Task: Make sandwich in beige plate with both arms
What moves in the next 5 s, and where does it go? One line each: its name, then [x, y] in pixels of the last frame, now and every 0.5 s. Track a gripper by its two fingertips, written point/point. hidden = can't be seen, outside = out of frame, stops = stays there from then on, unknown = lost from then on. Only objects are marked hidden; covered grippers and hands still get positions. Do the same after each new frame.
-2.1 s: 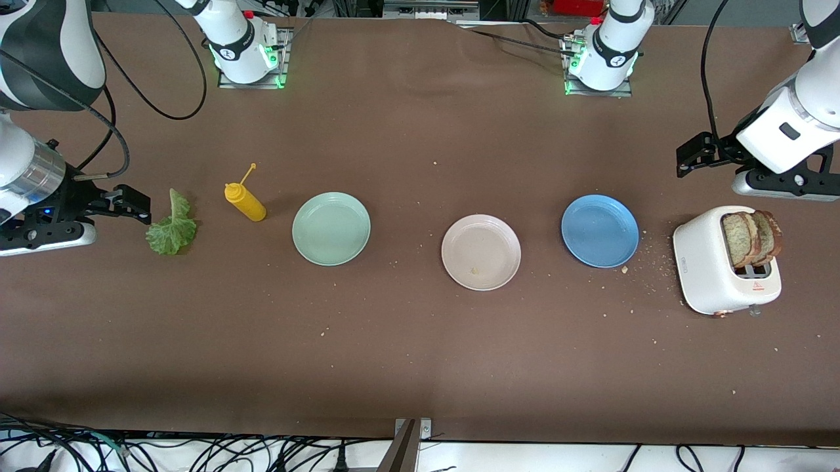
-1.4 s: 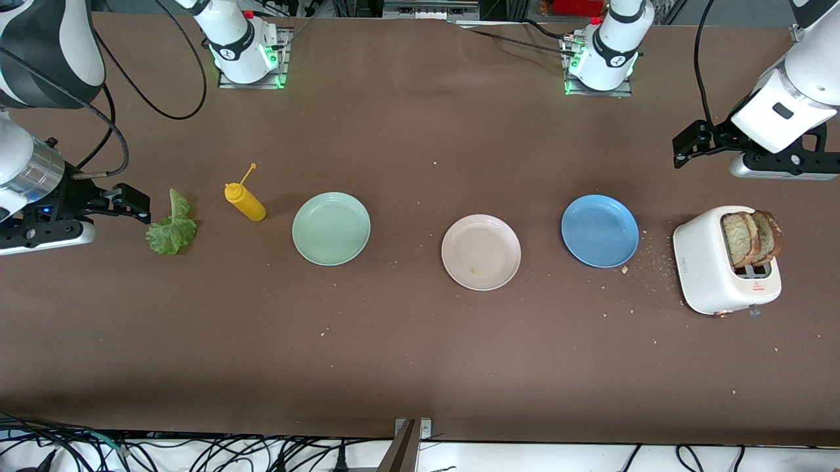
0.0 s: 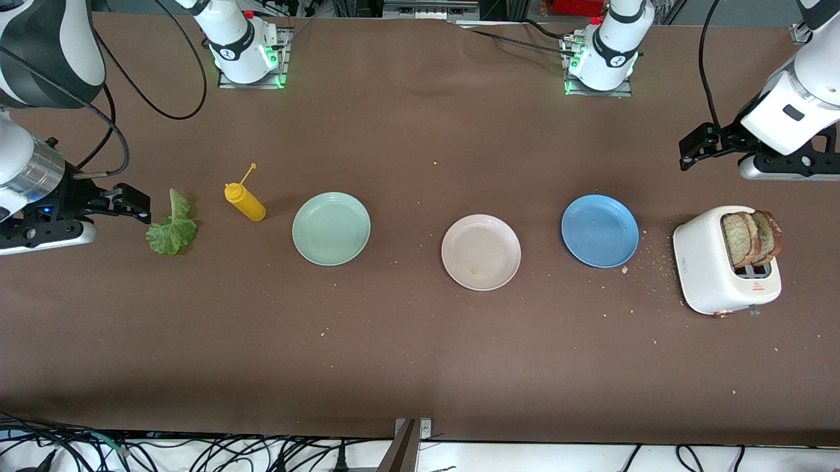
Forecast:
robot's left gripper: [683, 165]/[737, 167] [683, 165]/[737, 167] [683, 165]/[737, 167] [684, 165]/[737, 167] [684, 165]/[737, 167] [684, 165]/[737, 167] [684, 165]/[738, 167] [687, 166]/[740, 167] [687, 166]/[740, 166] [695, 166]/[748, 166] [751, 205]/[804, 200]

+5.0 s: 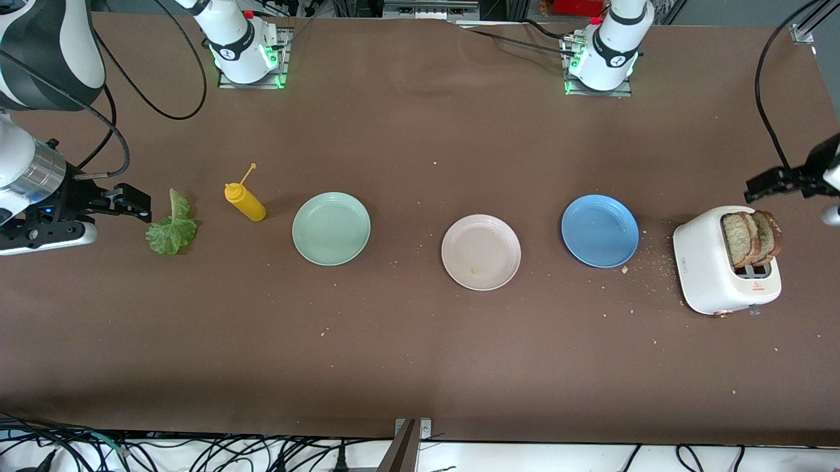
bread slice: [740, 240] [740, 240] [740, 240] [740, 240] [742, 240] [732, 232] [713, 222] [606, 216] [523, 222] [495, 233] [478, 245]
robot's left gripper: [748, 199]/[801, 194] [743, 247]/[794, 243] [729, 248]/[773, 245] [727, 246]/[760, 243] [738, 233]/[754, 232] [758, 216]/[764, 216] [739, 205]/[743, 205] [618, 207]/[621, 208] [534, 215]/[536, 215] [516, 237]/[517, 237] [495, 243]/[497, 243]

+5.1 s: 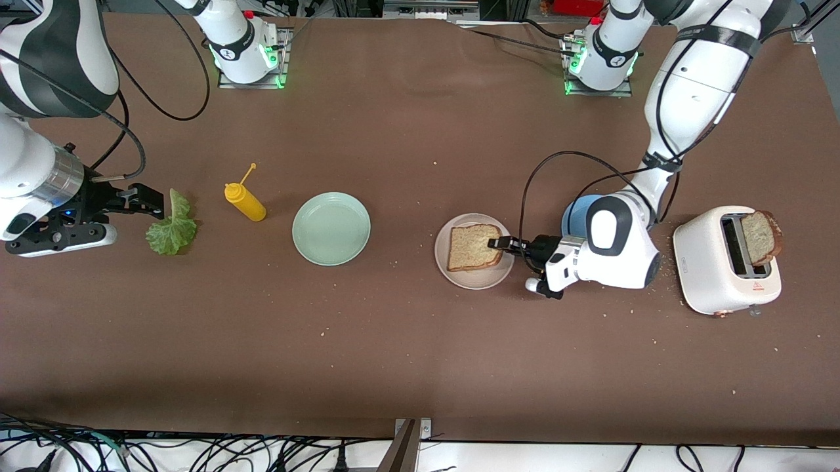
yellow mustard bottle: [245, 201] [245, 201] [245, 201] [245, 201] [245, 201] [245, 201] [248, 199] [250, 197] [255, 198] [265, 209] [277, 220]
robot's left gripper: [488, 243]/[491, 244] [485, 240]/[501, 249] [519, 231]/[546, 248] [601, 225]/[636, 246] [674, 215]/[724, 234] [715, 200]/[770, 213] [709, 200]/[763, 212] stops
robot's right gripper: [109, 223]/[159, 215] [109, 223]/[159, 215] [133, 227]/[173, 205] [157, 229]/[174, 192] [193, 226]/[193, 189] [214, 217]/[209, 181] [235, 212]/[227, 178] [246, 211]/[238, 179] [255, 210]/[247, 183] [262, 207]/[257, 191] [280, 224]/[278, 218]

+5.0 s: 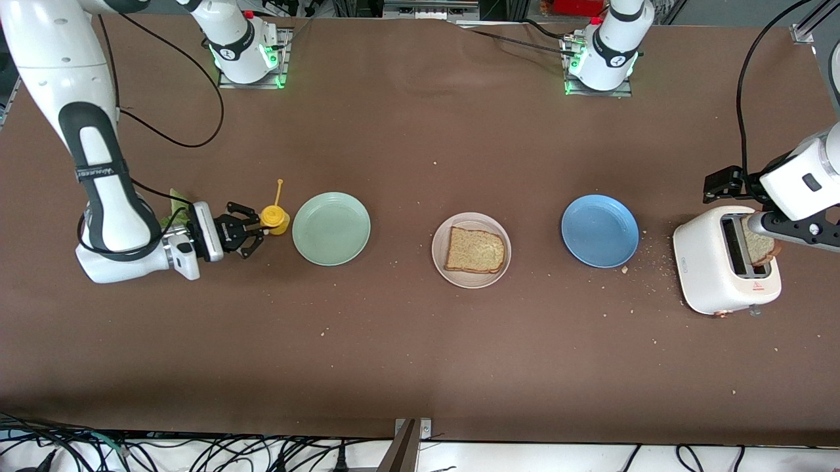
yellow mustard bottle: [274, 219] [312, 226] [351, 234] [383, 240] [393, 238] [403, 236] [377, 239] [329, 236] [272, 224] [253, 211] [246, 208]
robot's right gripper: [277, 223]/[275, 217] [306, 228]/[306, 226] [354, 236]/[354, 234] [382, 238]/[382, 236] [403, 230]/[403, 229] [401, 236]/[400, 235] [384, 249]/[384, 247] [321, 239]/[321, 237] [264, 224]/[264, 222] [255, 210]/[254, 208] [245, 210]/[245, 208]

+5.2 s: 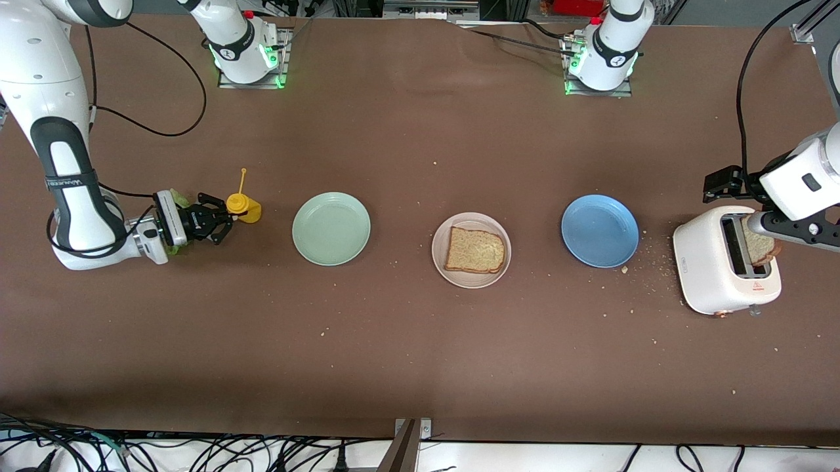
robot's right gripper: [247, 209]/[246, 207] [255, 205]/[254, 203] [253, 216]/[246, 196] [201, 232]/[191, 197] [121, 231]/[128, 196] [86, 221]/[124, 196] [128, 231]/[165, 216] [153, 221]/[188, 214] [155, 219]/[188, 214] [168, 215]/[186, 212] [175, 215]/[177, 214]

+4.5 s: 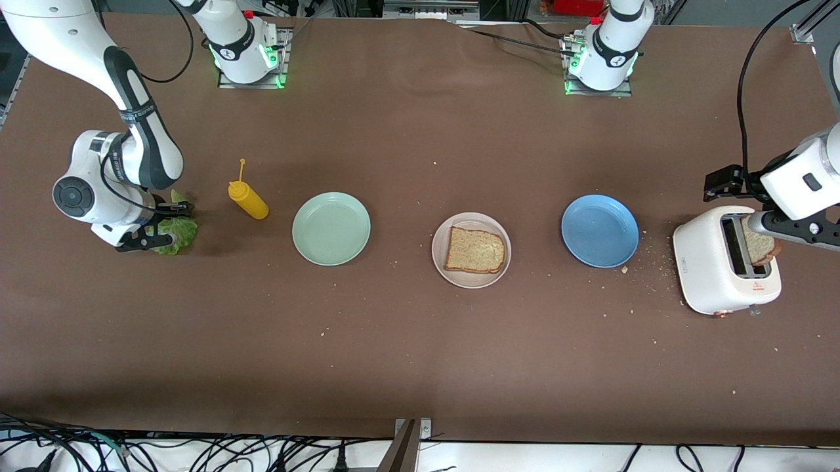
green lettuce leaf: [172, 228] [175, 229] [200, 220] [225, 211] [292, 208] [404, 216] [457, 238] [466, 253] stops
robot's right gripper: [168, 215]/[186, 212] [175, 215]/[177, 214] [159, 215]/[161, 215] [183, 198]/[185, 197] [313, 181]/[315, 182] [421, 200]/[422, 201] [471, 232]/[472, 233] [478, 243]/[479, 244] [478, 240]/[484, 245] [469, 231]/[491, 249] [429, 222]/[460, 241]

